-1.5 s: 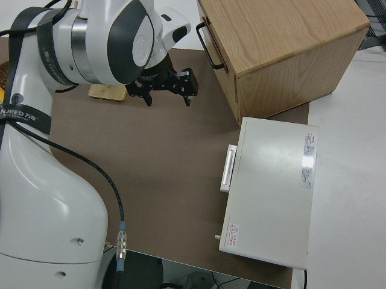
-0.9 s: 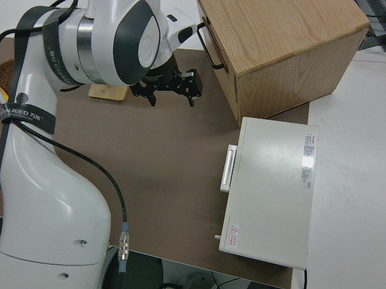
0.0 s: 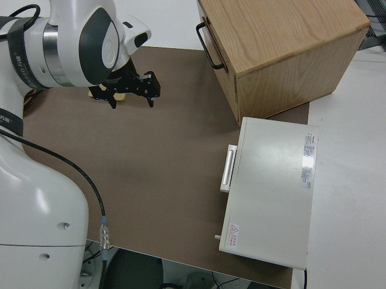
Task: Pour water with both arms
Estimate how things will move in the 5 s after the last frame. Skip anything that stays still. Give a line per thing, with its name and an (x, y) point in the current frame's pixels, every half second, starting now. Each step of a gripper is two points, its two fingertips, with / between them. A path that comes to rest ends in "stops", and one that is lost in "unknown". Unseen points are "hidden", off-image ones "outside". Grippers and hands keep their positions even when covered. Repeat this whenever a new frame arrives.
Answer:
pink mug: hidden hidden (105, 59) (105, 59) (105, 59) (105, 59) (105, 59) (104, 59) (103, 60) (109, 61) (116, 61)
robot's right gripper: (150, 105)/(117, 106) (122, 103)/(94, 103) (118, 95)/(92, 95) (118, 80)/(94, 82) (122, 67)/(99, 71) (120, 61)/(106, 63) (113, 62)/(110, 62) (113, 60)/(111, 61) (114, 62)/(113, 63) (117, 62)/(115, 63) (125, 59)/(123, 59)

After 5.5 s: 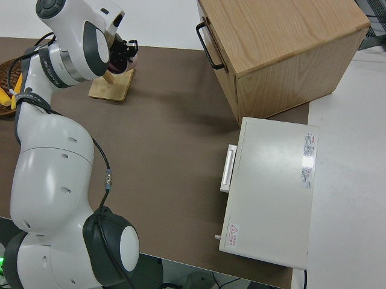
pink mug: (122, 61) (102, 89) (82, 116) (67, 128) (57, 130) (46, 131) stops
robot's right gripper: (132, 60)/(130, 60) (138, 93)/(136, 94) (104, 123)/(102, 122) (57, 139)/(55, 138) (44, 138)/(43, 137) (45, 141)/(44, 140) (50, 142)/(42, 136) (49, 139)/(31, 126) (52, 121)/(31, 108) (89, 101)/(63, 91) (136, 93)/(107, 88)

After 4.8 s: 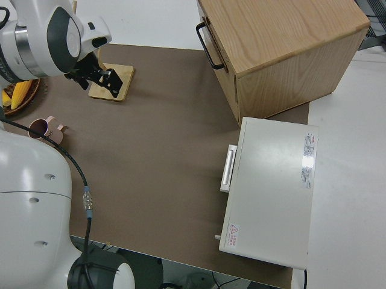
robot's left gripper: outside (2, 146)/outside (17, 148)/(6, 143) (20, 146)/(9, 140) (19, 147)/(9, 142) (20, 146)/(9, 141) (19, 146)/(8, 141) (19, 146)/(8, 141) (19, 146)/(8, 141) (15, 143)/(4, 138) (10, 139)/outside
robot's right gripper: (116, 95)/(89, 88) (162, 98)/(130, 93) (185, 106)/(151, 101) (181, 105)/(147, 101) stops

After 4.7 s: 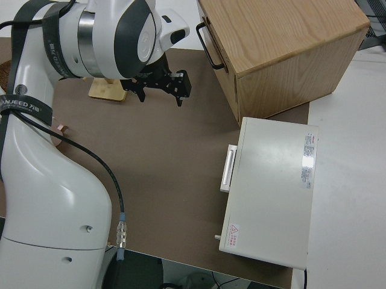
robot's left gripper: (11, 142)/(0, 137) (11, 137)/outside (22, 140)/(11, 135) (22, 141)/(11, 136) (3, 126)/outside outside outside outside outside outside outside

